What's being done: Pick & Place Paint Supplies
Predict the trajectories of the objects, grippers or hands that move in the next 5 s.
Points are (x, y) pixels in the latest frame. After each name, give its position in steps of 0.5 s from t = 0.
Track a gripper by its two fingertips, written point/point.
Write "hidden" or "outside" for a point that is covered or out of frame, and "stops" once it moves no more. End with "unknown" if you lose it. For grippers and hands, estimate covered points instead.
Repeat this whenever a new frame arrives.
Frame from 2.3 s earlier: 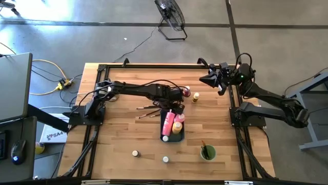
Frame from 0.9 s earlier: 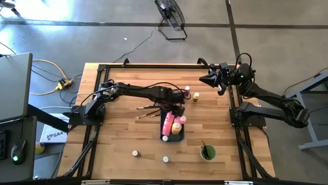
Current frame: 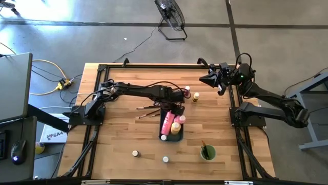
tall pink paint bottle: (168, 122) (167, 122) (168, 118) (168, 113) (168, 112) (167, 111) hidden hidden hidden hidden hidden
robot's left gripper: (170, 111)/(173, 112) (170, 110)/(173, 111) (169, 105)/(173, 107) (170, 101)/(173, 103) (168, 100)/(172, 102) (168, 100)/(172, 102) (166, 101)/(170, 103) (167, 104)/(171, 106) stops

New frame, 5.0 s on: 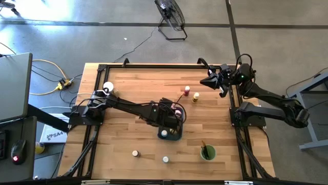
robot's left gripper: (167, 106)/(171, 108) (166, 106)/(173, 110) (161, 99)/(169, 103) (160, 86)/(169, 90) (146, 61)/(152, 64) (138, 49)/(140, 50) (141, 52)/(143, 54) (148, 49)/(149, 50) (149, 48)/(151, 50) (155, 56)/(155, 57) (155, 70)/(155, 70)
robot's right gripper: (200, 81)/(200, 81) (200, 82)/(200, 81) (201, 81)/(201, 81) (201, 85)/(201, 85) (201, 85)/(201, 85) (200, 78)/(200, 78) (197, 82)/(197, 82) (198, 74)/(198, 74) (199, 69)/(199, 69) stops

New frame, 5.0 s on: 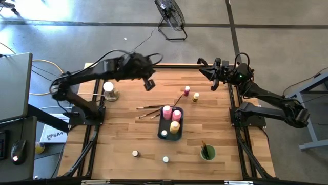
robot's left gripper: (155, 70)/(155, 70) (146, 82)/(146, 82) (145, 82)/(145, 82) (144, 87)/(144, 87) (143, 84)/(143, 84) (143, 83)/(143, 83) (144, 85)/(144, 85) (132, 101)/(132, 101) (133, 103)/(133, 103) (138, 106)/(138, 106) (136, 101)/(136, 104)

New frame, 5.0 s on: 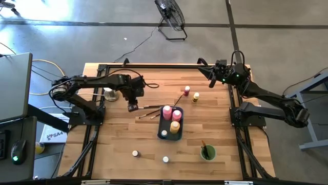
long black paintbrush: (149, 107) (149, 107) (149, 107) (149, 107) (149, 107) (149, 107) (149, 104) (149, 98) (149, 94) (150, 92) (151, 90)
short black paintbrush: (154, 106) (154, 106) (154, 106) (154, 106) (154, 106) (154, 106) (154, 102) (154, 97) (154, 93) (155, 89) (155, 85)
robot's left gripper: (135, 101)/(136, 105) (137, 104)/(137, 107) (137, 104)/(137, 107) (136, 106)/(137, 109) (137, 106)/(137, 109) (137, 107)/(137, 110) (137, 109)/(137, 109) (136, 111)/(136, 111) (136, 105)/(136, 105) (136, 94)/(136, 94) (139, 90)/(139, 90)

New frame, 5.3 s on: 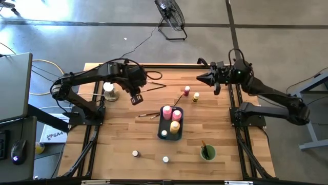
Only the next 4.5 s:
long black paintbrush: (151, 89) (150, 95) (150, 101) (158, 100) (168, 97) (172, 91) stops
robot's left gripper: (139, 93)/(139, 93) (138, 99)/(138, 99) (137, 104)/(137, 104) (148, 103)/(148, 103) (157, 100)/(157, 100) (157, 96)/(157, 96) stops
robot's right gripper: (197, 78)/(197, 78) (185, 83)/(185, 83) (172, 97)/(172, 97) (173, 99)/(173, 99) (176, 98)/(176, 98) (178, 96)/(178, 96) (176, 99)/(176, 95) (176, 95)/(176, 90) (175, 92)/(175, 89) (174, 94)/(173, 91)

